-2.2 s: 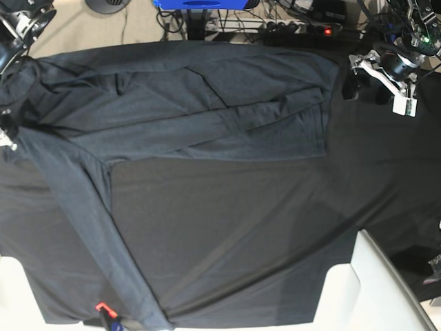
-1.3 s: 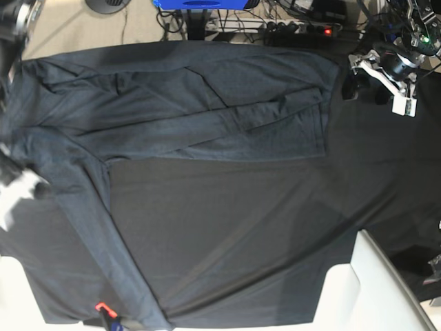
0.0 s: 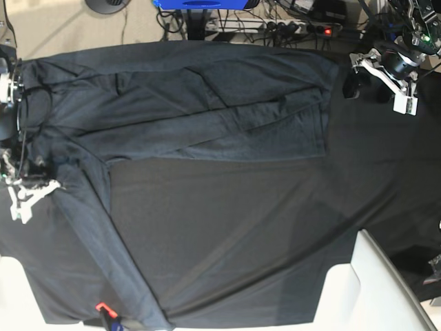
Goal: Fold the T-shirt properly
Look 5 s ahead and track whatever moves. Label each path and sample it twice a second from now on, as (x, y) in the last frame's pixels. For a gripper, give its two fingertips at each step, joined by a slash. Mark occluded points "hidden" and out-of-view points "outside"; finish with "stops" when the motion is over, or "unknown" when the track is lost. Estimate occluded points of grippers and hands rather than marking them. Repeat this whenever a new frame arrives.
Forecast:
dark grey long-sleeved T-shirt: (155, 124) (156, 123) (156, 121) (157, 117) (157, 116) (157, 116) (157, 116) (157, 116) (157, 116) (157, 115) (162, 108)
robot's left gripper: (378, 101)/(349, 97) (378, 102)/(349, 98) (377, 102)/(348, 98) (377, 102)/(348, 98) (377, 102)/(348, 97) (377, 102)/(348, 97) (378, 100)/(349, 96) (397, 86)/(369, 84) (396, 85)/(367, 83) (395, 86)/(367, 84) (395, 89)/(367, 87)
robot's right gripper: (52, 193)/(52, 193) (55, 184)/(55, 184) (57, 148)/(57, 148) (63, 109)/(63, 109) (48, 99)/(48, 99) (53, 104)/(39, 105) (52, 203)/(40, 201) (70, 205)/(59, 202) (83, 200)/(72, 198) (78, 199)/(78, 199) (90, 152)/(90, 152)

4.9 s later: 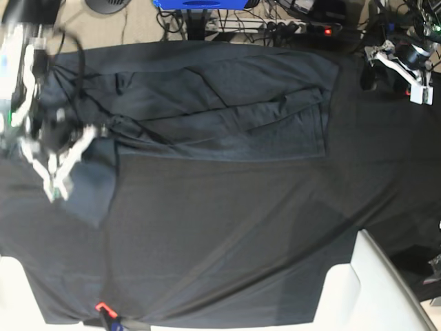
robot's left gripper: (396, 91)/(367, 89) (395, 90)/(367, 88) (395, 88)/(367, 86) (394, 87)/(365, 86) (394, 88)/(365, 86) (393, 87)/(365, 85) (391, 82)/(364, 81) stops
robot's right gripper: (89, 165)/(88, 165) (120, 113)/(119, 113) (160, 99)/(159, 99) (160, 112)/(159, 112) (159, 118)/(159, 118) (110, 161)/(95, 163) (102, 159)/(89, 158) (91, 152)/(79, 149) (101, 151)/(86, 148) (102, 151)/(83, 147) (100, 154)/(99, 154)

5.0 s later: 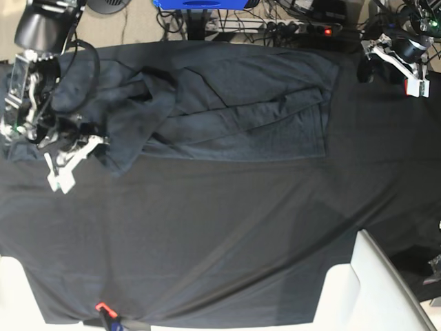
robot's left gripper: (392, 83)/(364, 82) (394, 68)/(363, 62) (393, 69)/(363, 63) (394, 69)/(364, 63) (394, 69)/(364, 63) (394, 70)/(364, 63) (394, 70)/(364, 63) (382, 94)/(354, 97) (337, 103)/(309, 105) (319, 106)/(294, 109) (308, 103)/(307, 103)
robot's right gripper: (100, 154)/(99, 154) (171, 133)/(170, 134) (246, 115)/(245, 116) (290, 95)/(290, 96) (303, 106)/(302, 107) (311, 109)/(310, 110) (323, 114)/(309, 140) (214, 98)/(195, 117) (208, 78)/(188, 97) (204, 74)/(185, 92) (201, 79)/(181, 95)

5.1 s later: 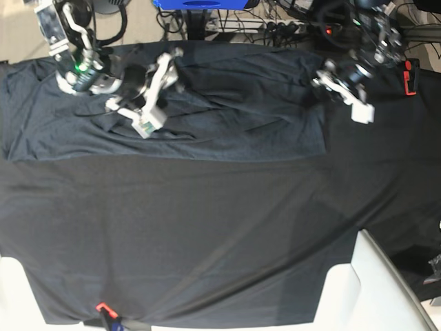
dark grey long-sleeved T-shirt: (167, 103) (198, 103) (194, 103) (175, 103) (169, 103) stops
robot's left gripper: (311, 105)/(310, 106) (379, 113)/(377, 113) (300, 93)/(298, 91) (218, 116)/(216, 114) (184, 120)/(182, 118) (188, 128)/(175, 118) (199, 172)/(160, 144) (287, 108)/(287, 108) (298, 99)/(282, 94) (296, 102)/(268, 95) (273, 100)/(262, 96)
robot's right gripper: (192, 89)/(172, 103) (193, 95)/(171, 110) (165, 113)/(142, 124) (156, 114)/(133, 124) (155, 111)/(133, 121) stops

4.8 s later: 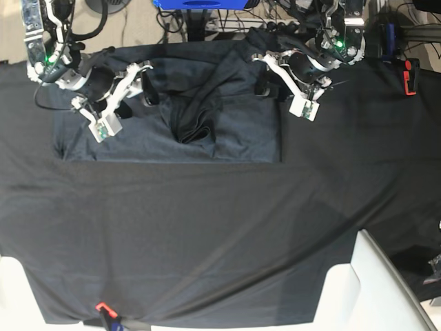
robot's left gripper: (277, 100)/(260, 94) (263, 99)/(261, 99) (263, 100)/(261, 99) (263, 101)/(261, 101) (220, 104)/(219, 103) (178, 110)/(177, 109) (161, 121)/(160, 120) (152, 125)/(144, 120) (184, 159)/(147, 133) (327, 131)/(293, 124) (308, 146)/(276, 140)
robot's right gripper: (156, 108)/(133, 118) (155, 108)/(132, 118) (155, 109)/(132, 118) (155, 109)/(132, 119) (154, 104)/(132, 113) (155, 105)/(132, 114) (154, 106)/(132, 115) (153, 105)/(131, 114) (105, 161)/(82, 166) (85, 190)/(58, 188) (72, 174)/(46, 171)

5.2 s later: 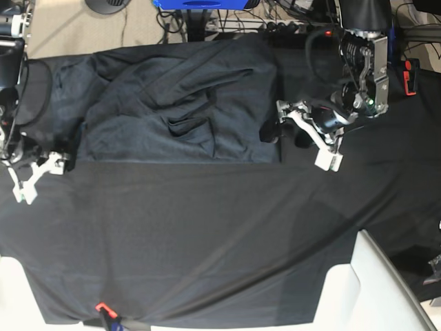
dark grey long-sleeved T-shirt: (170, 103) (170, 103) (170, 103) (170, 103) (169, 103) (168, 103) (168, 111) (168, 122) (169, 127) stops
robot's left gripper: (296, 146)/(265, 140) (286, 154)/(255, 150) (275, 160)/(246, 158) (266, 161)/(238, 162) (255, 156)/(253, 156) (255, 158)/(253, 158) (257, 176)/(255, 176) (256, 186)/(254, 186) (251, 191)/(249, 191) (269, 201)/(244, 206) (349, 168)/(322, 181)
robot's right gripper: (71, 171)/(45, 167) (75, 165)/(50, 160) (75, 165)/(50, 161) (76, 165)/(50, 161) (69, 161)/(58, 160) (65, 167)/(63, 166) (64, 181)/(62, 180) (69, 188)/(67, 188) (68, 190)/(66, 190) (65, 198)/(46, 190) (80, 201)/(54, 204)

